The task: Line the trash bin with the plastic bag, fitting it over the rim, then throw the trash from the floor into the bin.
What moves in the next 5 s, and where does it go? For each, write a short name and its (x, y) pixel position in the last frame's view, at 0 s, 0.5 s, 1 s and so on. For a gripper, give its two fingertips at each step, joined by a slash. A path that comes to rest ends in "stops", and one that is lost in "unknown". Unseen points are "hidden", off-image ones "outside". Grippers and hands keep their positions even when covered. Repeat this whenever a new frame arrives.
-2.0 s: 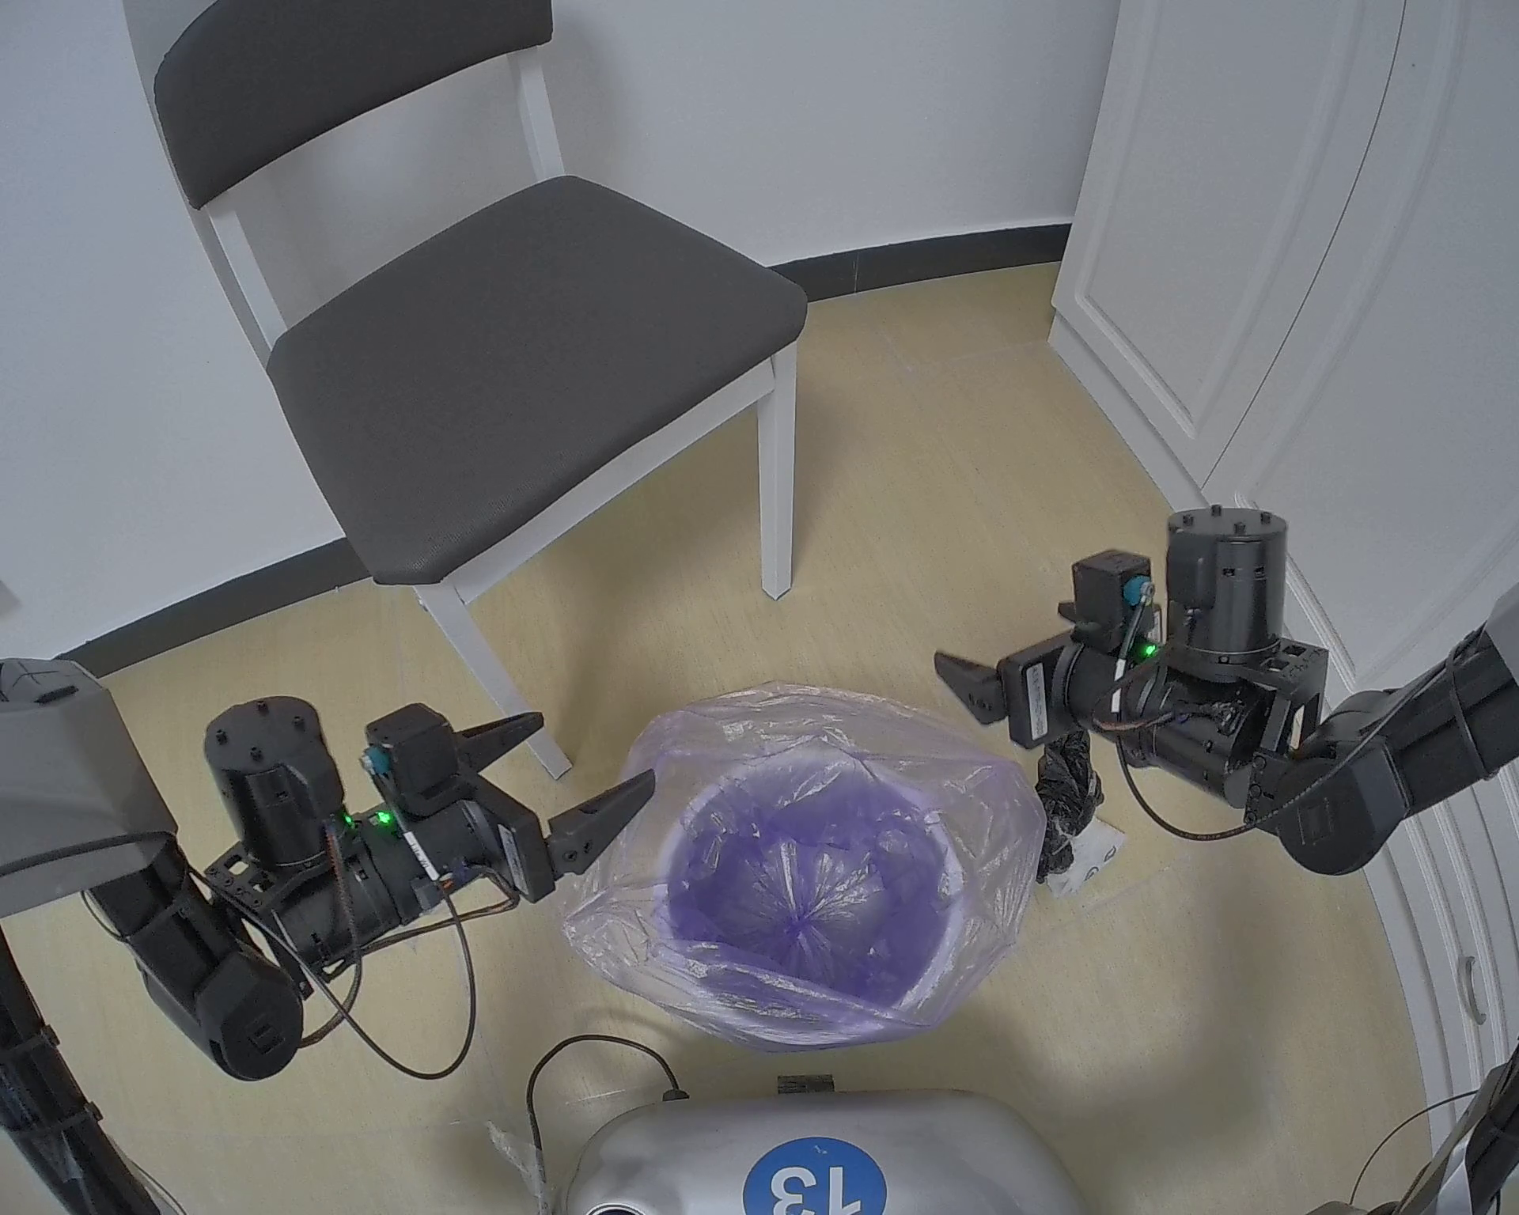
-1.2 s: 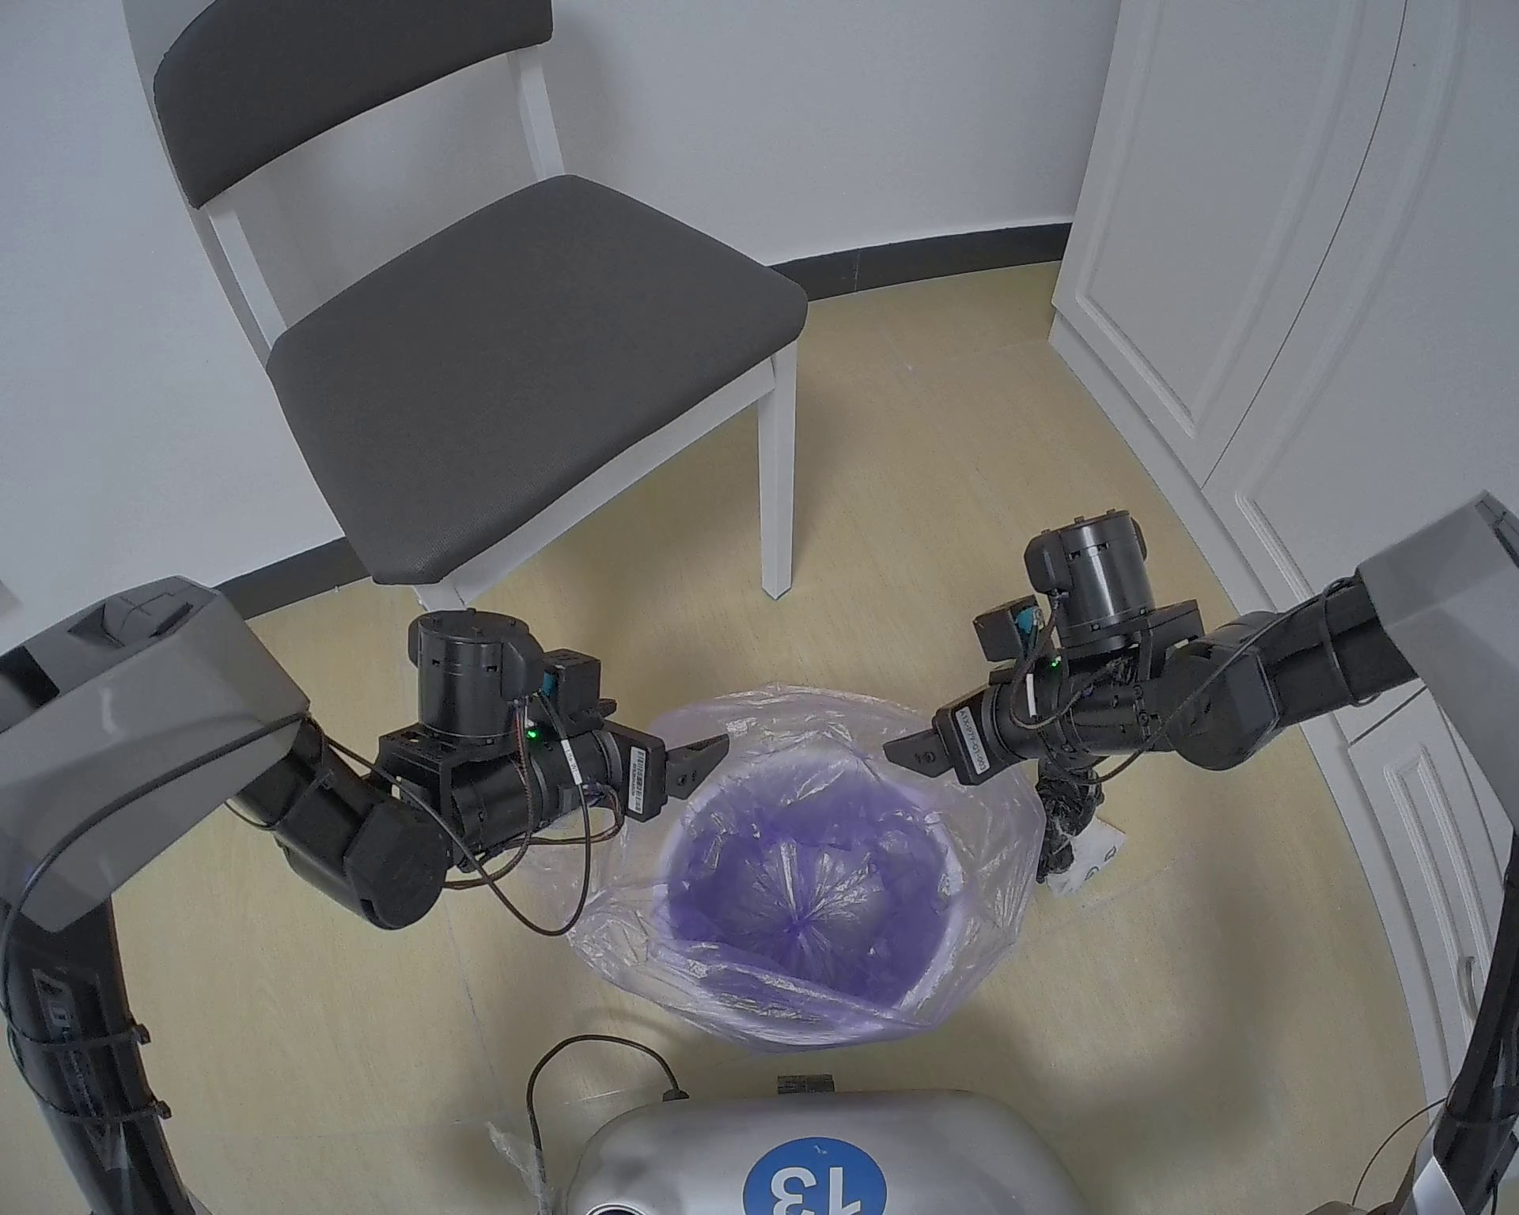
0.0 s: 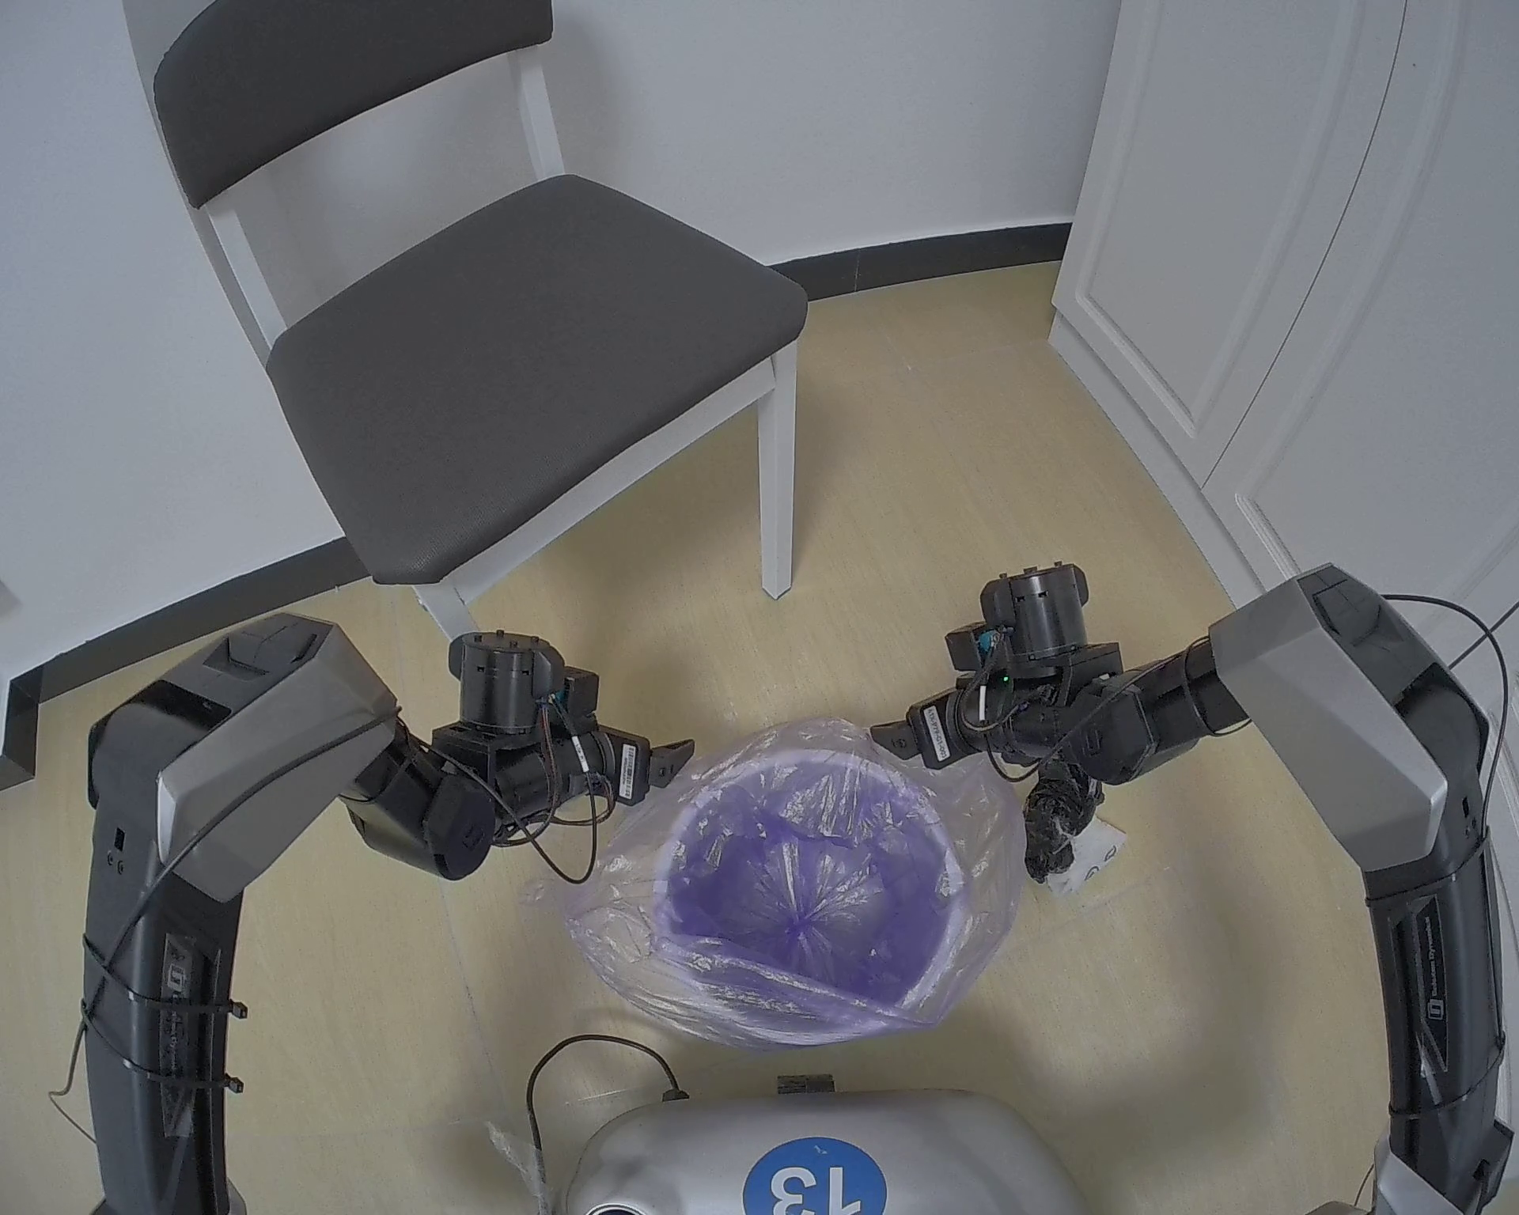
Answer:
robot's left gripper: (596, 716)/(689, 745) (548, 731)/(649, 768) (524, 830)/(623, 878) (545, 875)/(635, 918) (565, 841)/(648, 875) (558, 866)/(640, 906) (511, 780)/(603, 825) (614, 722)/(707, 768) (603, 748)/(687, 785) (583, 724)/(666, 756) (548, 732)/(640, 770)
robot's right gripper: (877, 722)/(967, 685) (928, 750)/(1017, 692) (989, 854)/(1074, 782) (981, 893)/(1061, 826) (957, 852)/(1031, 791) (976, 871)/(1044, 807) (1001, 779)/(1080, 713) (873, 710)/(964, 659) (840, 731)/(924, 684) (851, 686)/(937, 648) (1000, 755)/(1089, 707)

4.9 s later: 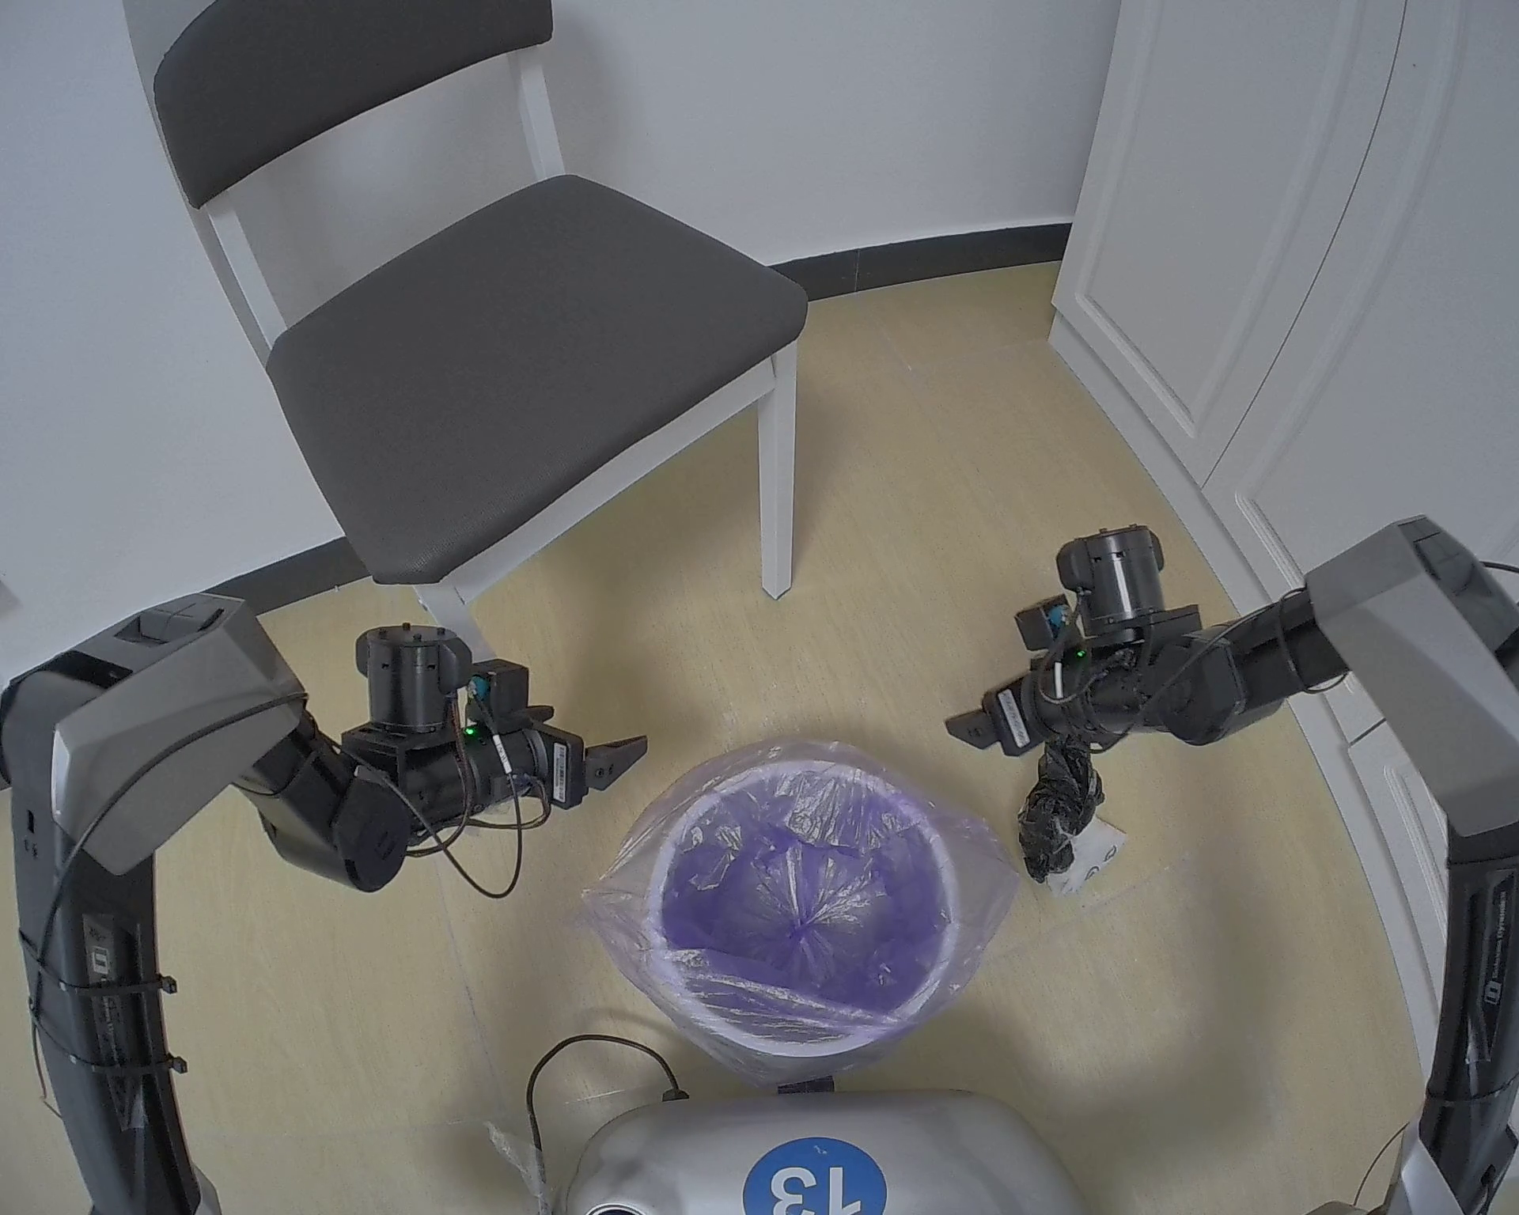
crumpled black and white wrapper: (1066, 816) (1066, 816) (1066, 816) (1066, 816) (1066, 816) (1059, 817) (1050, 820) (1041, 816) (1034, 807) (1061, 755) (961, 750)
robot's left gripper: (554, 722)/(644, 756) (496, 760)/(599, 798) (395, 694)/(510, 736) (370, 663)/(490, 716) (370, 672)/(493, 734) (359, 662)/(483, 728) (351, 658)/(477, 727) (353, 664)/(479, 739) (355, 666)/(482, 743) (347, 663)/(476, 745) (328, 653)/(460, 745)
robot's right gripper: (968, 732)/(1057, 686) (1042, 750)/(1135, 719) (1048, 804)/(1136, 788) (1023, 801)/(1105, 803) (1010, 764)/(1089, 775) (1012, 773)/(1091, 777) (1051, 783)/(1055, 783) (1047, 773)/(1051, 773) (1038, 781)/(1043, 780) (1082, 711)/(1087, 709) (992, 658)/(998, 655)

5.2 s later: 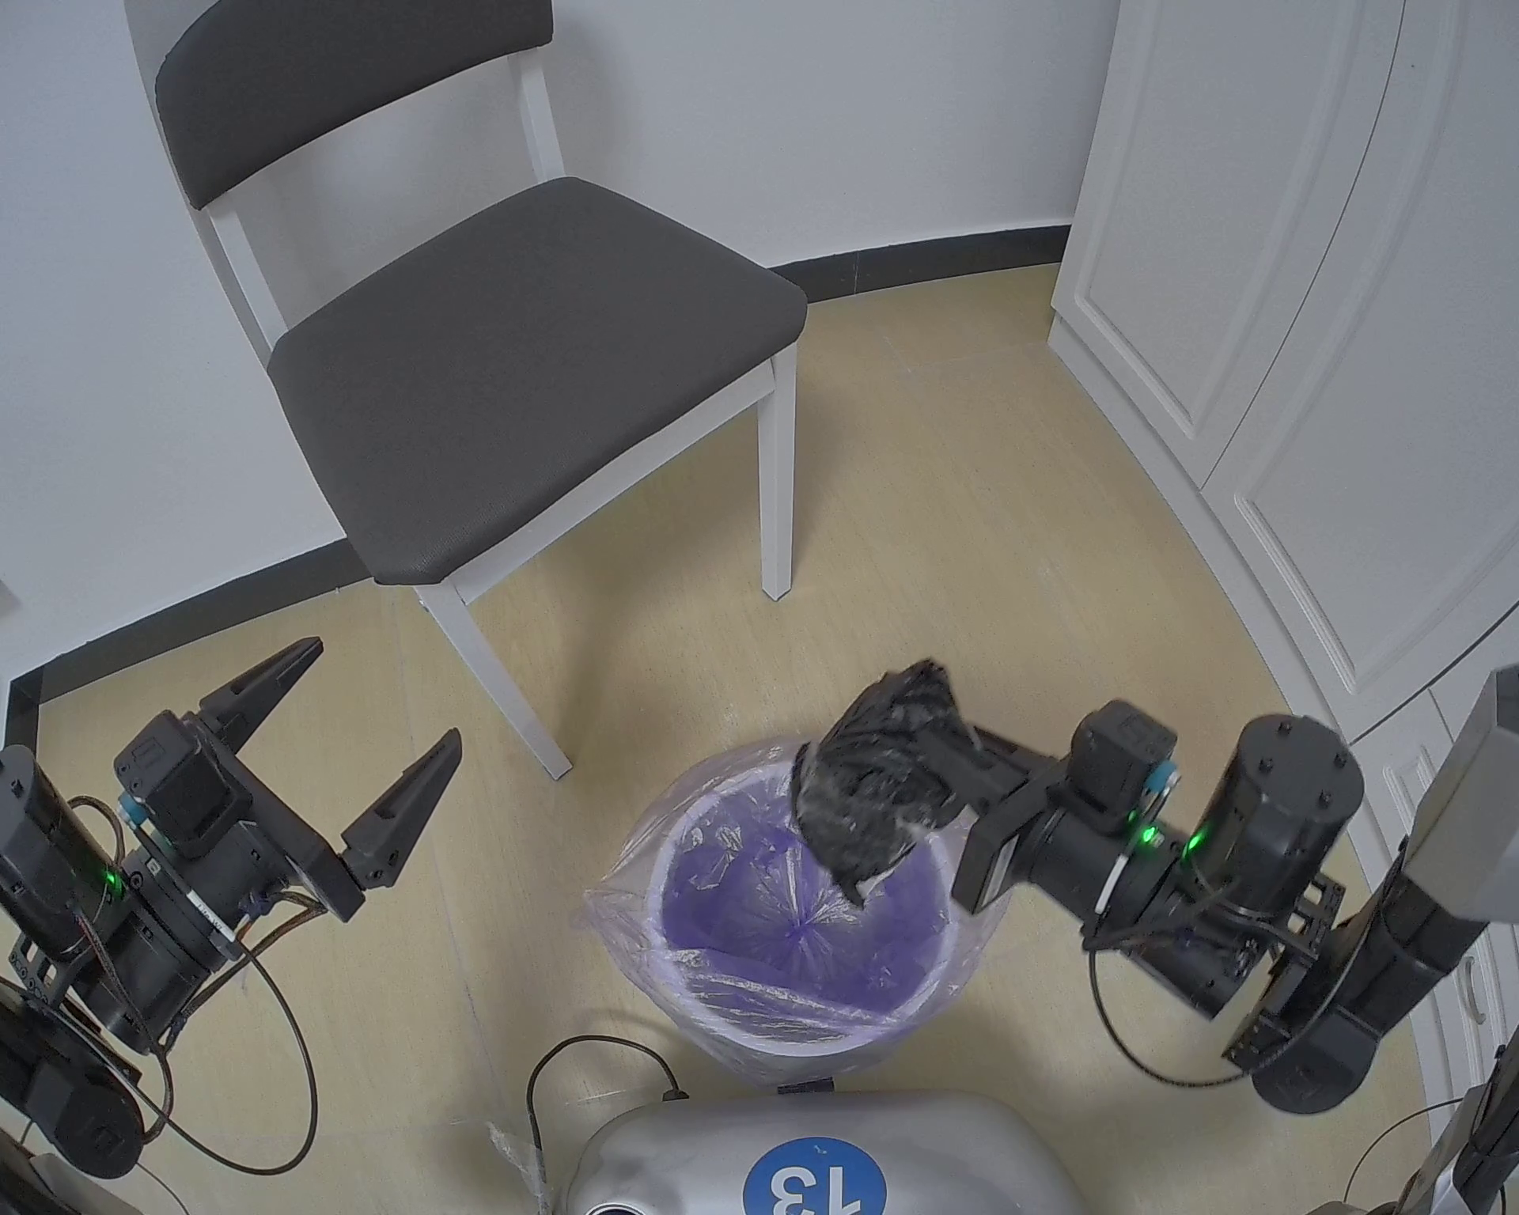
crumpled black and white wrapper: (878, 781) (767, 918) (806, 901) (822, 905) (816, 931) (816, 942) (816, 937) (778, 949) stops
robot's left gripper: (322, 653)/(455, 752) (295, 636)/(431, 738) (299, 636)/(434, 742) (293, 631)/(428, 738) (308, 644)/(442, 750) (309, 647)/(443, 752) (310, 647)/(445, 754) (311, 647)/(445, 754) (312, 649)/(446, 756) (318, 659)/(452, 765) (368, 712)/(494, 810)
robot's right gripper: (899, 752)/(905, 749) (783, 876)/(789, 874) (812, 851)/(817, 850) (831, 870)/(836, 869) (822, 904)/(827, 902) (822, 909)/(827, 907) (820, 898)/(825, 896) (771, 909)/(877, 875) (871, 832)/(977, 791) (980, 872)/(1072, 823) (957, 904)/(1045, 859)

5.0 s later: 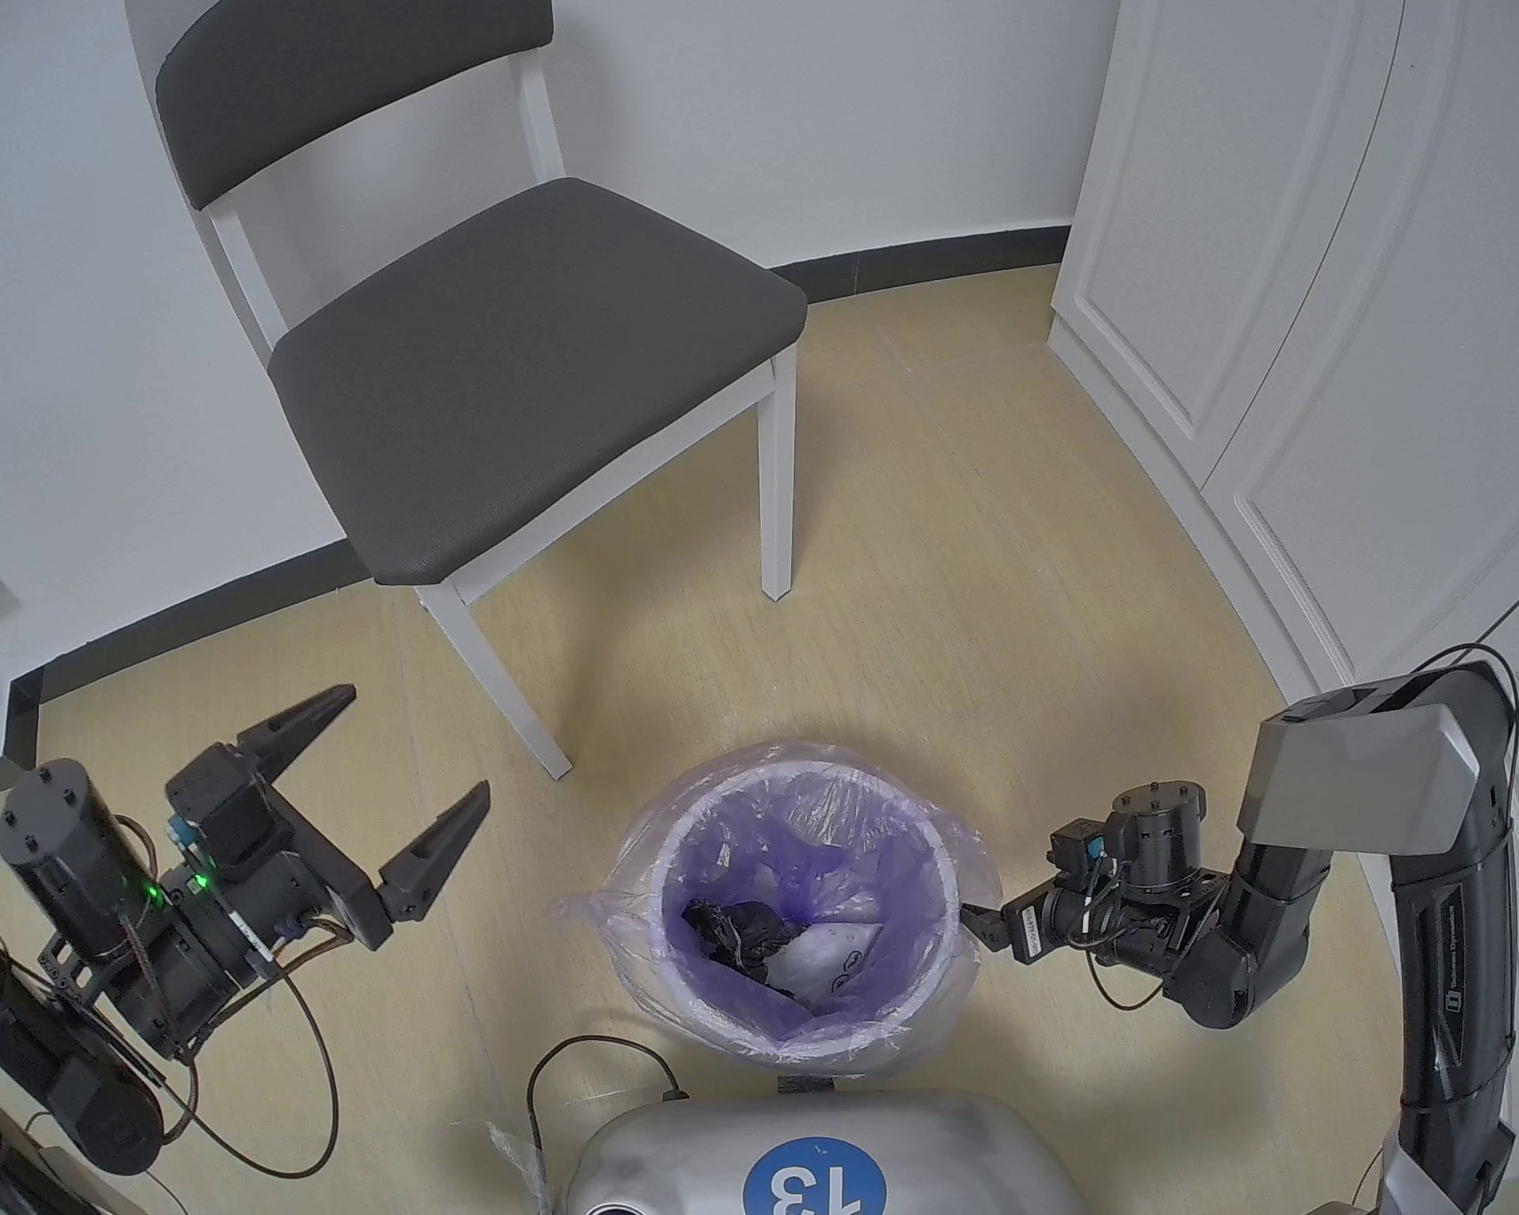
robot's left gripper: (368, 712)/(494, 810) (463, 848)/(565, 919) (537, 875)/(627, 922) (544, 872)/(628, 918) (537, 835)/(624, 883) (460, 830)/(560, 886) (405, 764)/(523, 834) (300, 647)/(425, 708) (20, 443)/(121, 441) outside outside
robot's right gripper: (957, 904)/(1045, 859) (956, 881)/(1044, 845) (960, 881)/(1048, 848) (955, 872)/(1041, 839) (963, 830)/(1045, 791) (1016, 798)/(1103, 758) (1086, 756)/(1182, 720) (1154, 635)/(1256, 621) (1336, 397)/(1428, 434) outside outside

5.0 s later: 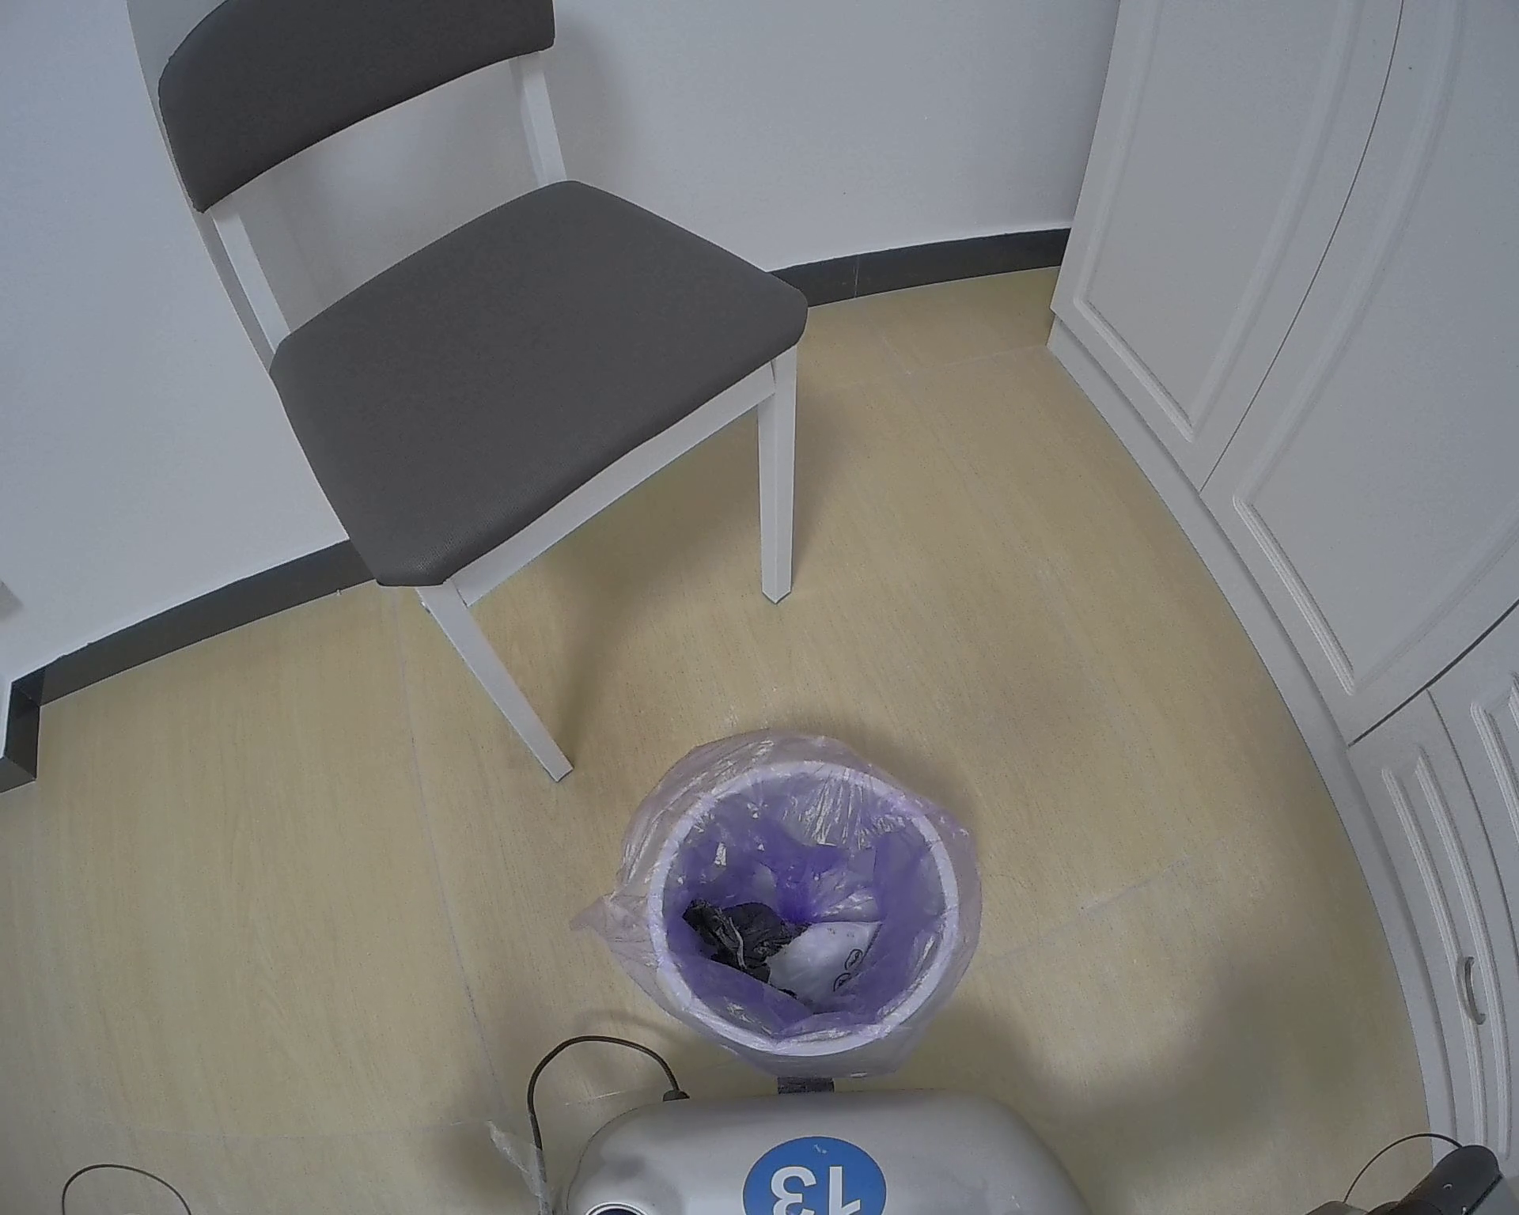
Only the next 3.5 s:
robot's left gripper: outside outside outside outside/(29, 997) (80, 1017)/(191, 1078) stops
robot's right gripper: outside outside outside outside (1471, 989)/outside (1439, 1014)/outside (1467, 984)/outside (1438, 1012)/(1516, 964)

